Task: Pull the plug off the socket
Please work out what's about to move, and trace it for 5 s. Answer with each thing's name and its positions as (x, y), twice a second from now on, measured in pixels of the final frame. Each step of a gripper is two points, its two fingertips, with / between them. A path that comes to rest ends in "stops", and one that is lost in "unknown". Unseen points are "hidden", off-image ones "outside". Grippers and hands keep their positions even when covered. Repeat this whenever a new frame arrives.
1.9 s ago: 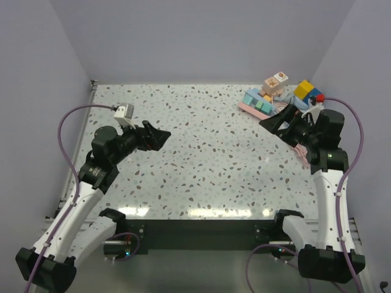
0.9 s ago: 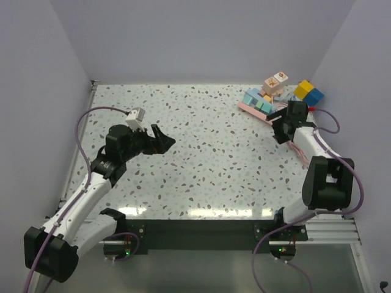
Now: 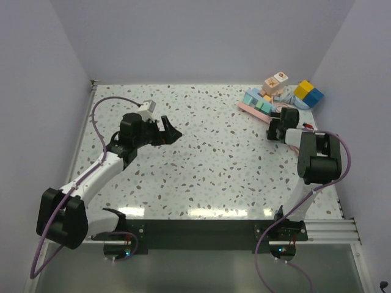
pink power strip: (256, 114) (256, 114) (232, 133) (215, 153) (209, 162) (207, 163) (206, 163) (204, 162) (204, 162) (202, 161) (205, 157)
light teal plug: (247, 100) (244, 102) (217, 127) (200, 157) (198, 173) (195, 175) (194, 176) (192, 175) (192, 175) (190, 175) (180, 160)
green plug: (259, 105) (257, 105) (230, 124) (208, 146) (201, 158) (199, 160) (198, 160) (197, 159) (196, 159) (195, 158) (197, 155)
dark teal plug: (266, 108) (265, 107) (238, 124) (213, 140) (202, 151) (199, 152) (198, 153) (197, 151) (196, 151) (195, 150) (197, 148)
robot's left gripper: (165, 134)/(181, 134) (165, 134)/(181, 133) (165, 140)/(181, 138) (171, 148)/(185, 152) (186, 165)/(195, 171) (194, 172)/(201, 176) (195, 173)/(200, 175) (194, 171)/(199, 172) (195, 171)/(199, 172) (193, 170)/(197, 171) (180, 153)/(184, 154)
robot's right gripper: (270, 116)/(268, 130) (270, 116)/(269, 121) (245, 129)/(246, 135) (221, 138)/(224, 142) (209, 146)/(213, 148) (204, 147)/(208, 149) (202, 146)/(214, 153) (209, 160)/(218, 165) (199, 167)/(206, 170) (197, 168)/(201, 170) (202, 164)/(206, 166)

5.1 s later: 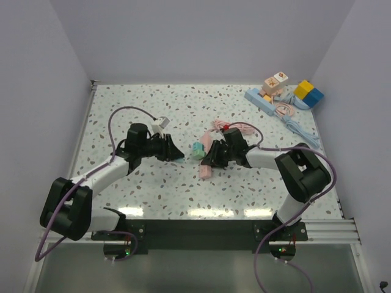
pink power strip: (206, 156) (213, 153) (213, 153) (213, 154) (211, 158) (208, 162) (208, 162) (206, 163) stops
light teal plug: (178, 157) (146, 157) (118, 160) (120, 169) hidden hidden hidden hidden hidden hidden hidden
green plug: (198, 154) (205, 151) (204, 151) (204, 152) (202, 156) (200, 161) (199, 160) (193, 160) (173, 156) hidden (141, 185)
robot's left gripper: (180, 154)/(184, 155) (147, 156)/(154, 155) (106, 160)/(112, 156) (98, 170)/(113, 158) (140, 161)/(157, 155) (180, 161)/(197, 158) (190, 164)/(206, 162) (194, 162)/(202, 162) (158, 160)/(166, 157) (130, 177)/(143, 169) (149, 169)/(167, 162)
robot's right gripper: (203, 164)/(208, 165) (210, 160)/(215, 162) (210, 160)/(214, 161) (210, 161)/(214, 162) (208, 167)/(212, 168) (205, 171)/(209, 172) (204, 171)/(209, 172) (202, 172)/(207, 173) stops

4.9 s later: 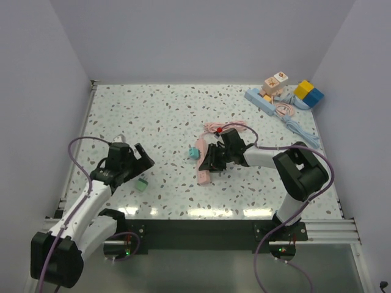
pink power strip: (203, 162) (203, 162) (203, 162) (193, 165) (192, 164) (194, 162) (194, 162) (193, 162) (188, 158) (165, 140) (128, 112)
dark teal plug: (194, 153) (194, 154) (195, 153) (179, 156) hidden hidden hidden (139, 163) stops
robot's left gripper: (136, 173)/(154, 162) (178, 154)/(195, 151) (193, 156)/(199, 155) (182, 161)/(187, 161) (151, 162)/(156, 160) (135, 180)/(151, 171) (149, 165)/(168, 159) (178, 158)/(196, 158) (188, 157)/(195, 158) (159, 122)/(164, 120) (124, 110)/(127, 106)
robot's right gripper: (201, 169)/(205, 171) (201, 170)/(205, 171) (201, 170)/(205, 171) (194, 176)/(197, 177) (194, 171)/(198, 173) (194, 171)/(198, 173) (196, 168)/(210, 174) (217, 166)/(235, 172) (222, 167)/(239, 173) (221, 157)/(237, 163) (216, 143)/(231, 148)

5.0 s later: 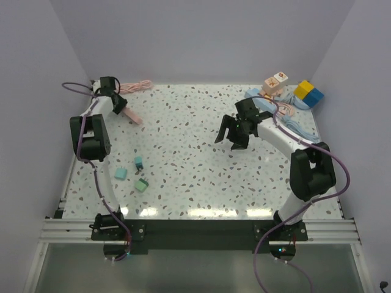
pink power strip: (125, 110) (116, 101) stops
blue power strip: (260, 102) (260, 102) (260, 102) (260, 102) (258, 103) (238, 123) (202, 168) (200, 170) (200, 170) (202, 170) (205, 165)
yellow plug: (267, 98) (267, 98) hidden hidden hidden (245, 125) (210, 167) (209, 168) (209, 168) (210, 169) (212, 165)
brownish pink plug: (262, 93) hidden hidden hidden hidden hidden hidden (205, 161) (205, 161) (206, 161) (208, 156)
robot's left gripper: (122, 109)/(125, 105) (108, 101)/(114, 87) (115, 103)/(123, 87) (143, 118)/(153, 107) (144, 120)/(154, 110) (143, 125)/(155, 117) (146, 137)/(158, 130) (168, 142)/(184, 137) (183, 157)/(201, 152) (190, 161)/(200, 157) (199, 159)/(204, 156)
robot's right gripper: (216, 142)/(231, 148) (225, 129)/(241, 138) (246, 97)/(262, 107) (251, 100)/(269, 99) (251, 100)/(262, 99) (234, 121)/(238, 121) (197, 168)/(201, 166) (195, 143)/(215, 139) (219, 143)/(239, 146) (222, 149)/(242, 152) (217, 155)/(235, 157)

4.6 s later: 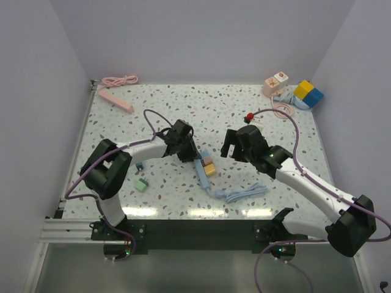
blue power strip: (202, 170) (206, 164) (209, 157) (211, 151) (209, 148) (209, 147) (213, 142) (220, 141) (228, 140) (226, 141) (229, 143)
yellow plug: (210, 170) (212, 163) (214, 156) (213, 150) (208, 146) (208, 147) (210, 144) (216, 145) (224, 144) (222, 144) (210, 146)
brownish pink plug: (207, 161) (209, 155) (210, 148) (210, 142) (206, 138) (205, 138) (208, 135) (214, 137) (223, 136) stops
robot's left gripper: (195, 160)/(200, 157) (199, 155)/(203, 153) (206, 140)/(207, 138) (207, 142)/(207, 138) (204, 138)/(204, 134) (201, 139)/(202, 131) (191, 132)/(199, 128) (200, 132)/(212, 129) (211, 151)/(224, 148) (220, 151)/(228, 149) (216, 152)/(221, 151)
robot's right gripper: (222, 150)/(242, 153) (213, 159)/(229, 161) (210, 168)/(224, 167) (203, 169)/(210, 169) (201, 165)/(202, 166) (201, 163)/(201, 164) (208, 159)/(211, 160) (219, 162)/(223, 162) (224, 161)/(229, 162) (221, 163)/(226, 163) (218, 164)/(223, 165)

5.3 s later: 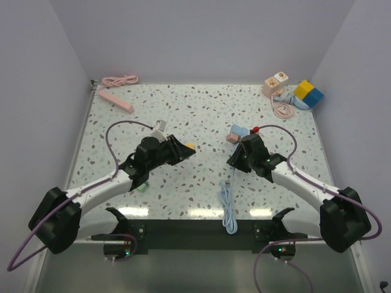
blue power strip: (239, 143) (228, 141) (212, 148) (205, 151) (204, 151) (200, 150) (192, 150) (196, 147) (201, 150) (206, 153) (206, 156)
yellow plug: (189, 148) (145, 165) (144, 170) stops
brownish pink plug: (233, 138) (222, 136) (206, 144) (198, 147) (197, 147) (193, 147) (182, 149) (185, 146) (191, 148) (195, 150) (196, 151)
robot's left gripper: (190, 152)/(194, 150) (145, 170)/(150, 167) (146, 161)/(162, 153) (183, 154)/(197, 148) (192, 149)/(200, 145) (188, 148)/(195, 145) (175, 151)/(180, 147) (183, 149)/(189, 144) (187, 151)/(193, 147) (194, 153)/(200, 150) (193, 155)/(199, 152)
robot's right gripper: (228, 162)/(233, 164) (222, 161)/(227, 162) (210, 166)/(215, 166) (205, 171)/(210, 170) (204, 171)/(208, 171) (202, 169)/(207, 169) (197, 164)/(203, 164) (201, 162)/(207, 162) (196, 159)/(207, 157) (198, 162)/(204, 160) (200, 165)/(205, 165)

